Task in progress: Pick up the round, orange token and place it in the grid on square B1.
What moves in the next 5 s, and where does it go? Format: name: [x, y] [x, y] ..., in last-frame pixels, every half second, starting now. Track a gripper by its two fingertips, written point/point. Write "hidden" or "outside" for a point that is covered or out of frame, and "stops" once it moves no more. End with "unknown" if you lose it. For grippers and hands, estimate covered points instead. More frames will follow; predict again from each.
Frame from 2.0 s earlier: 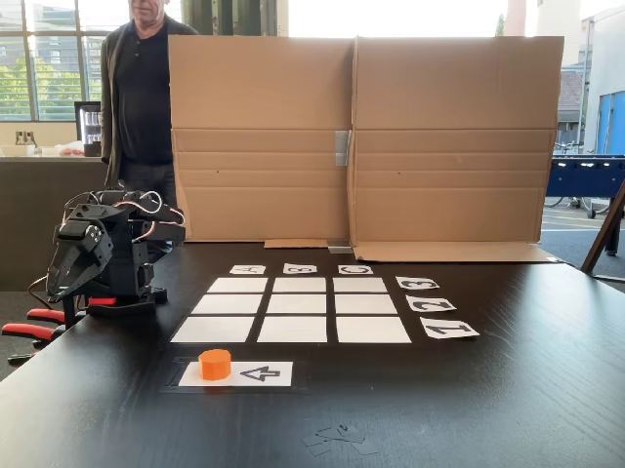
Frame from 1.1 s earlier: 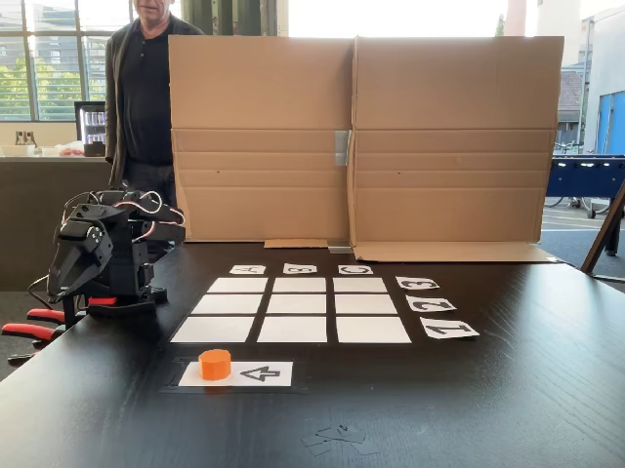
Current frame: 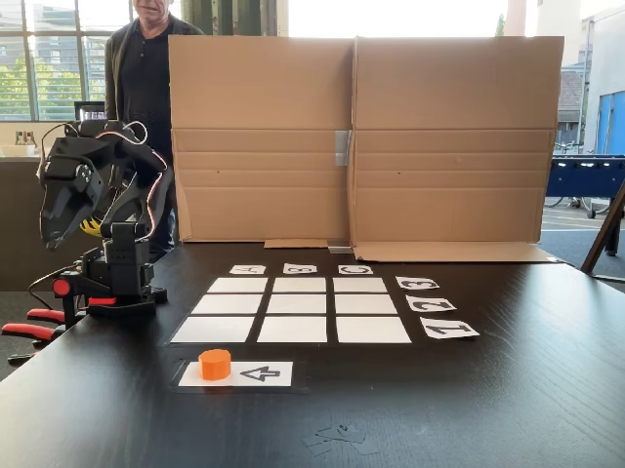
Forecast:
black robot gripper: [49, 250]/[50, 246] [59, 231]/[62, 229] [74, 231]/[78, 229] [103, 253]/[107, 251] [143, 270]/[174, 262] [175, 293]/[235, 271] [179, 315]/[264, 268] [180, 336]/[273, 289] [185, 356]/[269, 323] [192, 364]/[251, 347] [198, 372]/[232, 371]

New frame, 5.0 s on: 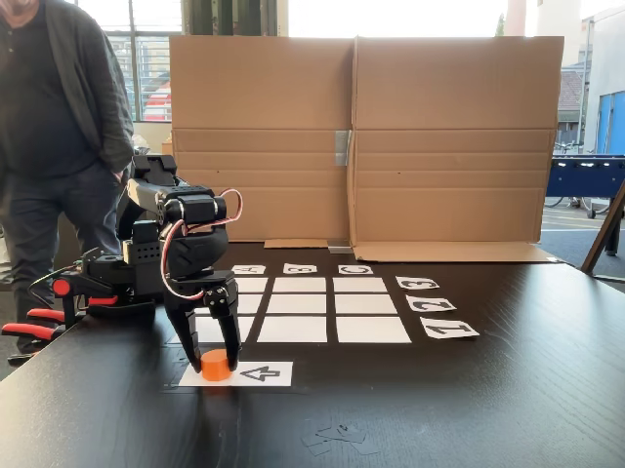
round orange token: [215, 365] [206, 334] [221, 268] [242, 260] [263, 267] [283, 275] [283, 301] [283, 318] [284, 320] stops
black robot gripper: [198, 372]/[232, 371] [188, 342]/[223, 336] [204, 275]/[239, 266] [226, 267]/[259, 258] [249, 275]/[278, 266] [271, 283]/[298, 275] [271, 309]/[298, 302] [267, 319]/[300, 302] [254, 306]/[304, 261] [242, 292]/[309, 219] [234, 284]/[311, 194]

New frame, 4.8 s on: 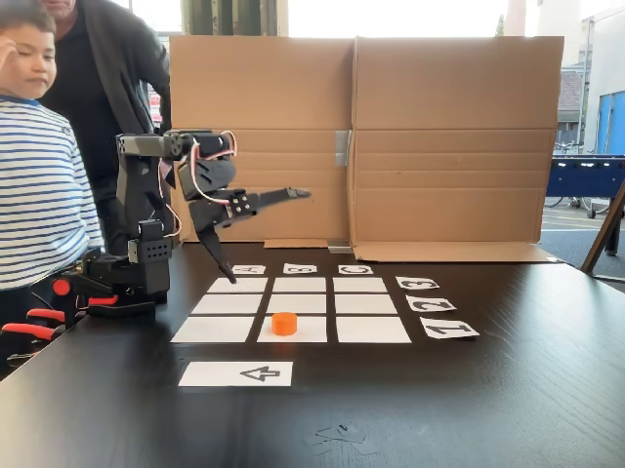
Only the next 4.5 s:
black robot gripper: [234, 284]/[311, 194] outside outside [19, 248]/[20, 241] [34, 284]/[35, 278] stops

